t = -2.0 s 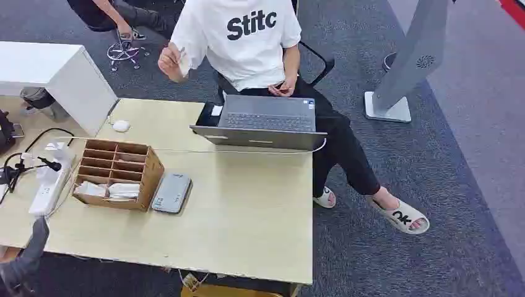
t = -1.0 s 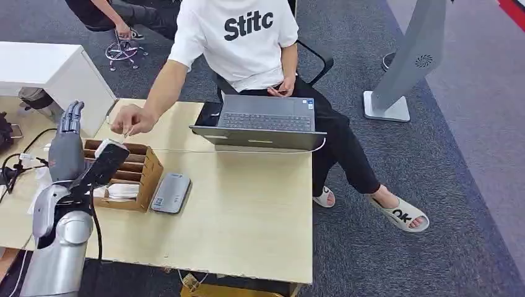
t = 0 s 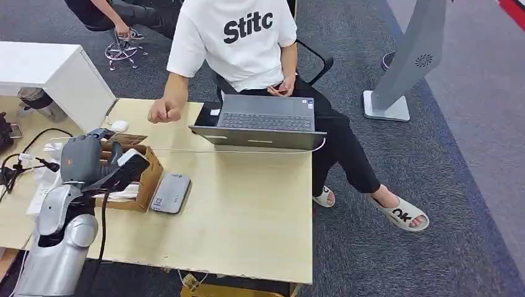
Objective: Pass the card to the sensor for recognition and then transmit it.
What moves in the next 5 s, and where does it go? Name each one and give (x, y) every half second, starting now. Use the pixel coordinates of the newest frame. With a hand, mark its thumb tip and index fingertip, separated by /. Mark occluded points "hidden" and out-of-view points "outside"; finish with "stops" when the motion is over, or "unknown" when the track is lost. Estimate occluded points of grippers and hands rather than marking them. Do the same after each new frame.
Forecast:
beige printed card: (127, 139) (140, 161) (154, 183) (158, 195) (157, 199) (155, 200) (143, 190) (120, 166) (98, 139) (85, 110) (205, 112)
grey robot hand: (116, 144)/(113, 134) (130, 165)/(129, 155) (144, 187)/(145, 175) (149, 198)/(151, 187) (148, 201)/(149, 191) (145, 202)/(146, 192) (134, 193)/(134, 183) (110, 171)/(111, 159) (86, 146)/(87, 134) (71, 118)/(71, 106) (116, 156)/(98, 103)
human hand on the left: (170, 115)/(162, 117) (157, 122)/(148, 124) (144, 130)/(134, 131) (138, 132)/(129, 134) (138, 131)/(131, 134) (138, 131)/(131, 134) (137, 130)/(130, 132) (136, 126)/(128, 128) (109, 125)/(101, 132) (89, 107)/(78, 120) (196, 107)/(193, 114)

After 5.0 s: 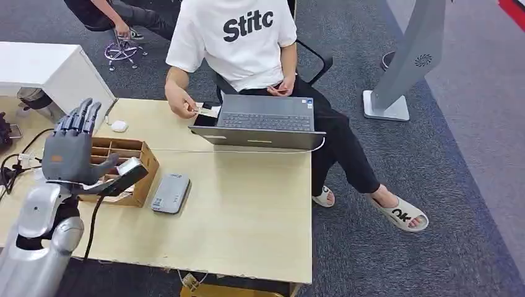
grey robot hand: (116, 156)/(98, 103) (95, 218)/(89, 164) (94, 215)/(90, 162) (94, 211)/(91, 160) (95, 211)/(92, 162) (96, 213)/(93, 166) (101, 214)/(98, 168) (105, 214)/(103, 168) (104, 208)/(104, 179) (103, 202)/(105, 190) (101, 198)/(103, 187)
human hand on the left: (196, 107)/(193, 114) (260, 73)/(260, 78) (265, 77)/(264, 83) (270, 81)/(269, 88) (272, 82)/(271, 90) stops

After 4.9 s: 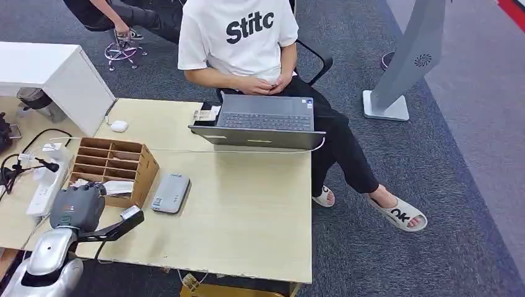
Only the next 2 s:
pale thin card: (116, 194) (113, 187) (115, 165) (116, 142) (117, 129)
grey robot hand: (102, 200)/(103, 190) (99, 190)/(100, 179) (99, 169)/(101, 158) (99, 147)/(101, 138) (98, 135)/(102, 126)
human hand on the left: (272, 84)/(270, 92) (272, 84)/(271, 92) (210, 99)/(208, 110) (147, 113)/(146, 128) (109, 121)/(108, 139)

